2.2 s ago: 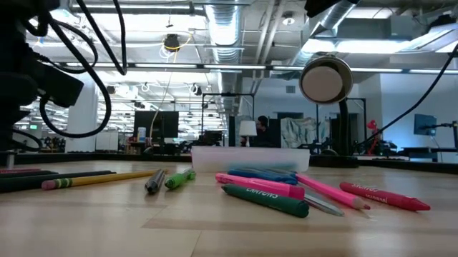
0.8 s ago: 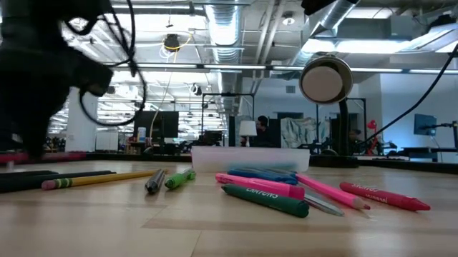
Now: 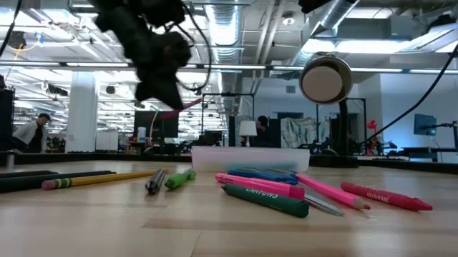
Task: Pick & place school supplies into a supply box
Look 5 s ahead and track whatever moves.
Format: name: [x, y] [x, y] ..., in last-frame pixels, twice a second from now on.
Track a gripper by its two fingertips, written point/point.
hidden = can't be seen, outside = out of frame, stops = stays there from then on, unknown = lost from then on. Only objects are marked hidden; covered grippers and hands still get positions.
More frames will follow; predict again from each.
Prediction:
red pen: [180, 109] [205, 126] [225, 140] hidden hidden hidden hidden hidden hidden hidden hidden
red crayon: [385, 196] [385, 196] [385, 196] [385, 196] [385, 196] [385, 196] [386, 196] [386, 196] [386, 196] [389, 196] [400, 195]
robot's left gripper: [187, 109]/[187, 109] [225, 132]/[225, 131] [219, 141]/[220, 142] [217, 142]/[219, 141] [216, 91]/[218, 87] [183, 52]/[184, 46] [151, 65]/[152, 60] [149, 67]/[149, 62] stops
robot's right gripper: [301, 7]/[303, 12] [300, 16]/[303, 21] [296, 23]/[299, 28] [294, 25]/[297, 30] [306, 29]/[310, 35] [345, 54]/[350, 61] [366, 44]/[374, 56] [371, 128]/[383, 137] [352, 154]/[376, 165] [363, 191]/[389, 199] [413, 203]/[429, 206]

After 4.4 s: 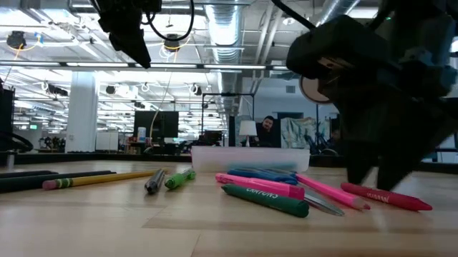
red crayon: [386, 196] [398, 195] [409, 194] [412, 184] [383, 142] [349, 112] [295, 127] [251, 139] hidden hidden hidden
robot's left gripper: [149, 67]/[149, 62] [149, 67]/[149, 62] [149, 67]/[149, 62] [149, 67]/[150, 62] [149, 67]/[150, 63] [152, 66]/[154, 62] [161, 59]/[165, 52] [163, 50]/[169, 43] [163, 50]/[169, 43] [161, 51]/[166, 45] [125, 57]/[130, 49]
robot's right gripper: [358, 187]/[384, 194] [401, 201]/[421, 205] [432, 206]/[438, 206] [436, 206]/[436, 206] [435, 189]/[436, 189] [329, 103]/[329, 103] [260, 128]/[260, 128] [244, 134]/[244, 134] [230, 145]/[230, 144] [231, 143]/[233, 142] [241, 75]/[245, 79]

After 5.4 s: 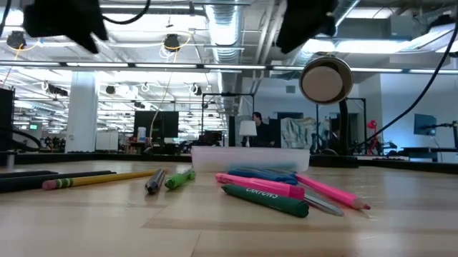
robot's left gripper: [97, 56]/[105, 45] [6, 115]/[23, 108] outside/[10, 143] [7, 148]/[21, 145] [7, 149]/[19, 146] [1, 166]/[14, 163] outside outside outside outside outside
robot's right gripper: [280, 47]/[284, 52] [306, 23]/[309, 30] [313, 27]/[316, 33] [312, 28]/[315, 34] [312, 28]/[315, 34] [312, 28]/[315, 35] [310, 32]/[313, 37] [313, 34]/[316, 39] stops

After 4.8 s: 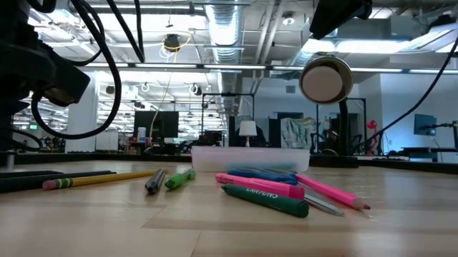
black pen: [11, 176] [13, 176] [47, 141] [139, 120] [200, 111] [213, 120] [226, 128] hidden hidden hidden hidden
robot's left gripper: outside outside [43, 139]/[44, 138] [142, 115]/[143, 114] [207, 106]/[208, 105] [221, 118]/[222, 117] [230, 130]/[230, 130] [227, 131]/[229, 131] [213, 87]/[212, 81] [181, 50]/[178, 45] [167, 46]/[164, 41]
robot's right gripper: [313, 33]/[316, 39] [313, 33]/[316, 39] [312, 33]/[315, 38] [310, 31]/[313, 37] [295, 27]/[300, 34] [285, 31]/[291, 37] [286, 30]/[291, 36] [287, 29]/[292, 36] [299, 50]/[307, 58] [292, 113]/[307, 121] [300, 159]/[316, 164]

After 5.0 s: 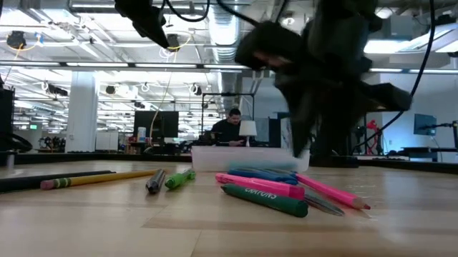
pink pencil with blue eraser: [329, 191] [323, 190] [315, 190] [307, 191] [314, 192] [339, 193] [371, 189] [385, 188] [386, 174] [377, 137] [323, 119]
blue-handled scissors: [283, 187] [283, 187] [280, 187] [274, 187] stops
dark green crayon: [266, 200] [266, 200] [266, 200] [260, 200] [254, 201] [255, 201] stops
robot's right gripper: [300, 159]/[316, 164] [305, 179]/[322, 182] [316, 183]/[331, 185] [300, 179]/[317, 182] [292, 177]/[309, 181] [303, 190]/[319, 194] [345, 200]/[349, 200] [375, 204]/[375, 204] [377, 195]/[377, 195] [372, 150]/[372, 150] [291, 111]/[291, 111]

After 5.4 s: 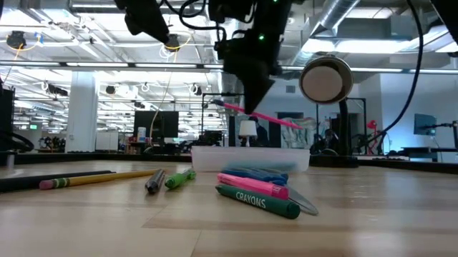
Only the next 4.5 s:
pink pencil with blue eraser: [256, 115] [253, 130] [250, 145] [247, 160] stops
yellow pencil: [102, 178] [102, 178] [102, 178] [102, 178] [102, 178] [102, 178] [102, 178] [109, 178] stops
robot's left gripper: [167, 41]/[167, 34] [161, 39]/[162, 33] [163, 40]/[165, 35] [162, 41]/[164, 35] [125, 81]/[128, 74] [80, 78]/[77, 59] [66, 128]/[59, 116] [47, 177]/[37, 170] [59, 178]/[55, 172] [60, 184]/[57, 182]
robot's right gripper: [247, 113]/[247, 113] [245, 133]/[245, 133] [253, 144]/[253, 143] [248, 132]/[251, 132] [270, 61]/[274, 64] [318, 34]/[321, 36] [327, 30]/[330, 32] stops

